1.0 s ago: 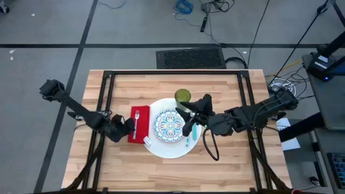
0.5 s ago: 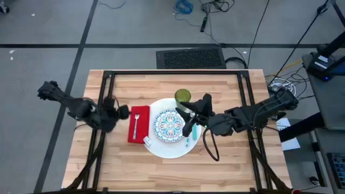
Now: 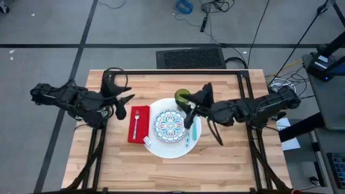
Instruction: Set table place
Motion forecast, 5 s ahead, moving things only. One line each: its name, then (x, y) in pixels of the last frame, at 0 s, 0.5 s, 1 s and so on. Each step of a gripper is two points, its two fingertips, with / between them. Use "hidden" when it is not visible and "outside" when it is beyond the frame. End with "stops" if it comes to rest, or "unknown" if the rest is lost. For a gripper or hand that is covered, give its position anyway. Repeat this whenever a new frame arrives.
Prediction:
left gripper: (132, 88)/(135, 95) (130, 90)/(133, 97) (128, 92)/(130, 99) (124, 95)/(126, 101) (126, 98)/(128, 103) (127, 99)/(129, 104) (129, 101)/(131, 106) (132, 102)/(134, 107) (134, 102)/(135, 107) (135, 104)/(136, 109) (136, 106)/(136, 111)
right gripper: (179, 95)/(175, 101) (180, 100)/(178, 106) (188, 103)/(187, 110) (207, 106)/(206, 112) (213, 108)/(213, 114) (216, 110)/(217, 116) stops

